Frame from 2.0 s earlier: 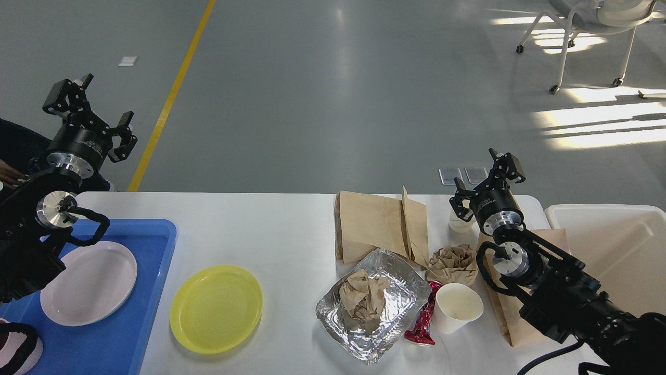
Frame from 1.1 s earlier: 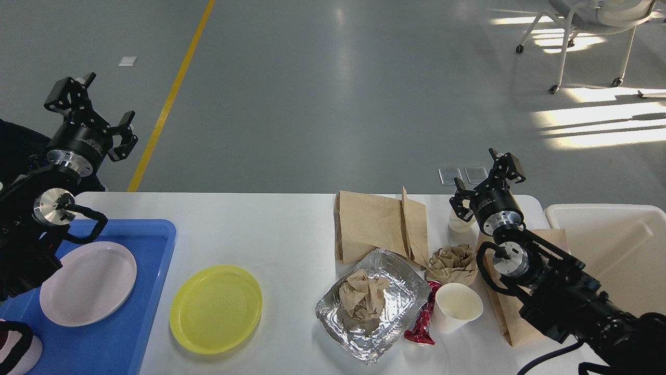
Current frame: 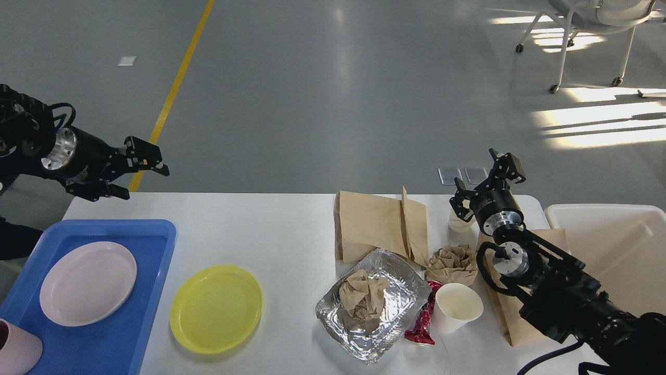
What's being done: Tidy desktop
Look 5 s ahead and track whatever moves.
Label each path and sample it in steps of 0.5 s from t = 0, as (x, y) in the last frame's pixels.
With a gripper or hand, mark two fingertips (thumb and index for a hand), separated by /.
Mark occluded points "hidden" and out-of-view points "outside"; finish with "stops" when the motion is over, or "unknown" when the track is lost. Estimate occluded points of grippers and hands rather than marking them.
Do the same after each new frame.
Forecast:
yellow plate: (216, 309) (216, 309) (216, 309) (216, 309) (216, 309) (216, 309) (216, 309) (216, 309) (218, 309) (228, 310) (235, 310)
robot's left gripper: (166, 181)/(128, 200) (168, 206)/(121, 209) (179, 251)/(133, 249) (181, 292)/(137, 288) (191, 301)/(148, 297) (202, 302)/(160, 300) (204, 307)/(162, 305) (206, 307)/(165, 305) (203, 306)/(177, 305) (196, 307)/(184, 307) (190, 307)/(190, 307)

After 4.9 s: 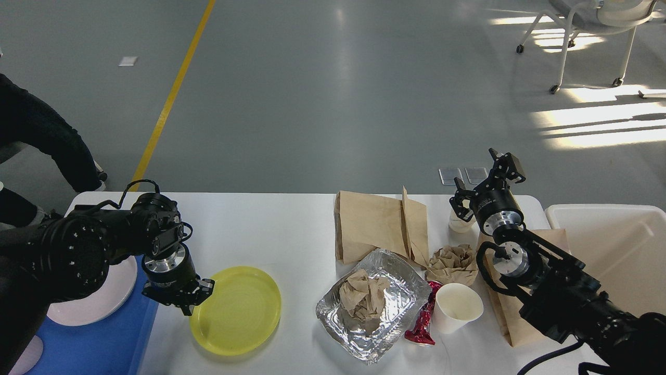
human hand: outside (1, 108)/(3, 117) (11, 104)/(18, 111) stops
robot's left gripper: (188, 309)/(188, 309) (191, 307)/(191, 307) (214, 296)/(173, 296) (200, 313)/(152, 306) (231, 341)/(185, 334) outside/(183, 369) outside outside outside outside outside

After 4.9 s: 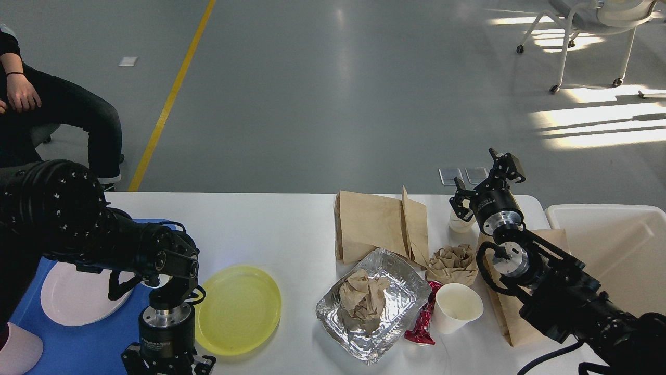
dark teal mug: hidden (173, 374) (157, 336) (122, 309) (77, 328) (72, 347) (92, 350) (99, 351) stops
robot's left gripper: outside outside (177, 344)/(177, 344) (139, 292)/(139, 292) (92, 329)/(92, 329) (92, 344)/(92, 344) (121, 344)/(110, 346) (137, 334)/(87, 345) (142, 281)/(92, 288) (159, 216)/(109, 213) (188, 269)/(144, 259)

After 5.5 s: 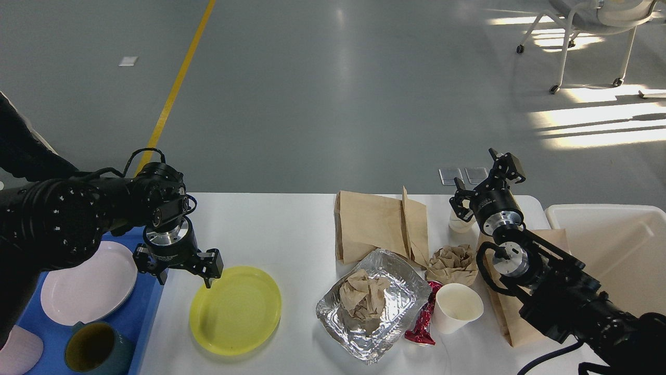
yellow plate: (235, 310) (235, 310) (235, 310) (235, 310) (238, 313) (226, 271) (181, 203) (129, 205) (110, 248) (100, 276) (89, 274)
robot's left gripper: (205, 282)/(164, 279) (209, 285)/(170, 283) (216, 296)/(182, 294) (210, 299)/(189, 298) (197, 310)/(197, 310) (183, 283)/(183, 283) (137, 185)/(137, 185) (63, 217)/(63, 217) (57, 272)/(57, 272) (49, 305)/(49, 305) (29, 297)/(29, 297)

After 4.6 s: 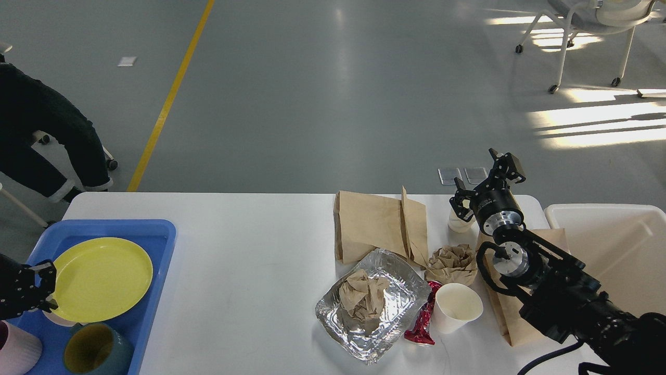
yellow plate: (99, 279) (87, 274) (82, 274) (88, 282) stops
robot's left gripper: (49, 308)/(49, 308) (29, 297)/(29, 297) (36, 299)/(28, 304) (48, 279)/(13, 305) (26, 224)/outside (35, 126)/(43, 167) (28, 92)/(73, 123) (78, 94)/(123, 121) (75, 85)/(122, 111) (89, 97)/(133, 123) (111, 107)/(154, 131)

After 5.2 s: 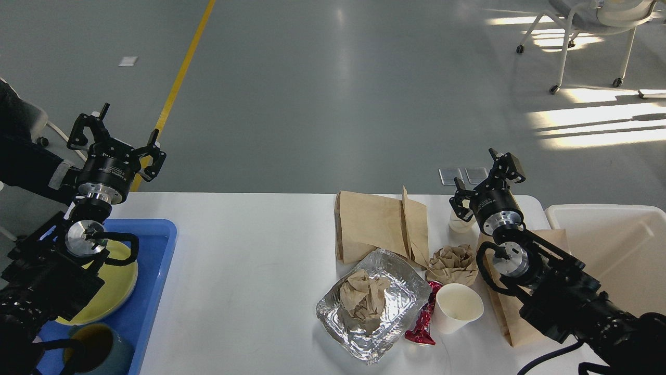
robot's left gripper: (113, 109)/(156, 132) (124, 142)/(164, 163) (104, 146)/(149, 163) stops
robot's right gripper: (491, 149)/(459, 176) (491, 149)/(459, 176) (491, 149)/(459, 176) (491, 149)/(459, 176) (491, 149)/(459, 176) (487, 150)/(456, 176) (492, 132)/(460, 159) (511, 128)/(478, 156) (533, 125)/(498, 153) (553, 109)/(516, 137) (514, 100)/(502, 138)

